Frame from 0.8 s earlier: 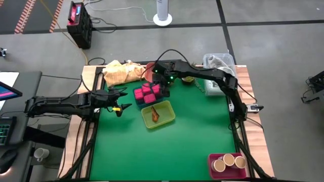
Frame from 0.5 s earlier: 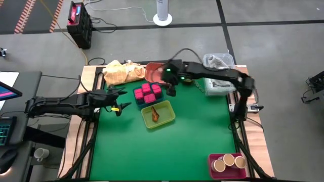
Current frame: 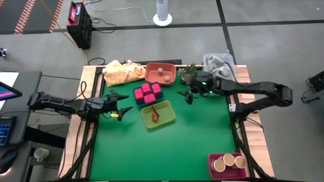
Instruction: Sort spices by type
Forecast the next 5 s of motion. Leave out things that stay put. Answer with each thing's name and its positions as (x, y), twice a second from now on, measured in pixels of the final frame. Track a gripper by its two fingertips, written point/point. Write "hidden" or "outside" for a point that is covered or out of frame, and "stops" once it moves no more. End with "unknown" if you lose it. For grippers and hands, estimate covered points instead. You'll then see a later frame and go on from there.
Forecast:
robot's left gripper: (130, 97)/(133, 107) (126, 101)/(129, 109) (124, 102)/(127, 110) (120, 105)/(123, 113) (122, 116)/(122, 125) (123, 121)/(122, 128) (120, 123)/(118, 128) (121, 121)/(120, 126) (123, 110)/(123, 114) (125, 99)/(126, 103) (125, 98)/(126, 102)
robot's right gripper: (176, 91)/(178, 82) (188, 96)/(190, 88) (196, 99)/(199, 90) (201, 108)/(203, 99) (207, 117)/(205, 108) (206, 118)/(204, 109) stops

